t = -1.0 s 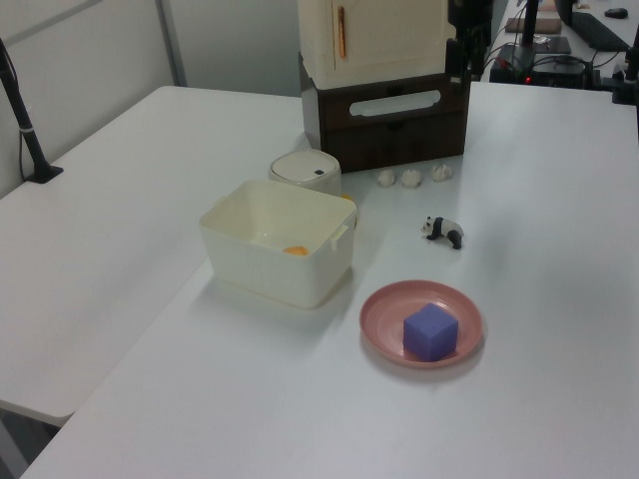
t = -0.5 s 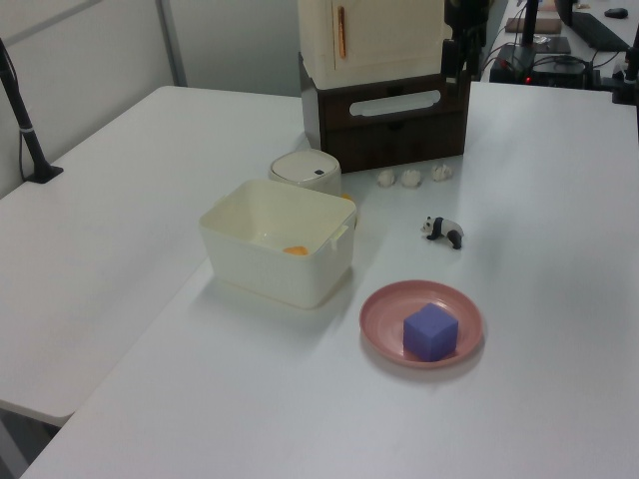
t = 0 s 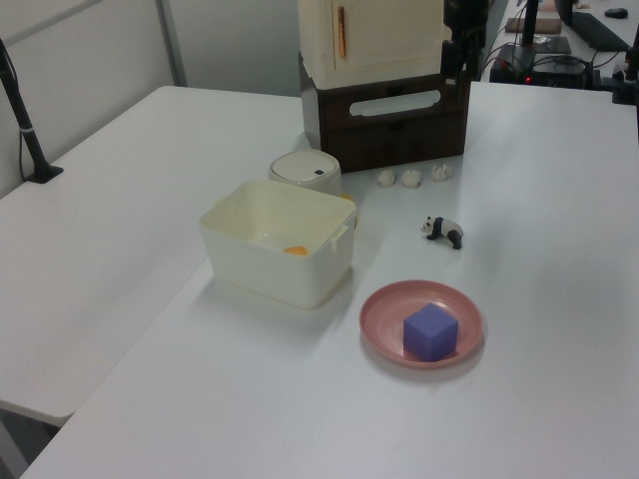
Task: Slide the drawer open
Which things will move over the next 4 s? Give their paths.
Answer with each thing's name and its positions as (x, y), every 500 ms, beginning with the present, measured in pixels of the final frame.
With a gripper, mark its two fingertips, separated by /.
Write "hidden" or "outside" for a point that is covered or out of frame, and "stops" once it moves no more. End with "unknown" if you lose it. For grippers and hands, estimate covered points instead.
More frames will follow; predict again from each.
black robot gripper: (449, 95)/(463, 87) (439, 107)/(450, 97) (427, 111)/(432, 101) (411, 114)/(415, 104) (397, 126)/(403, 115) (398, 122)/(401, 117) (398, 127)/(401, 121) (410, 136)/(413, 127) (435, 127)/(443, 116)

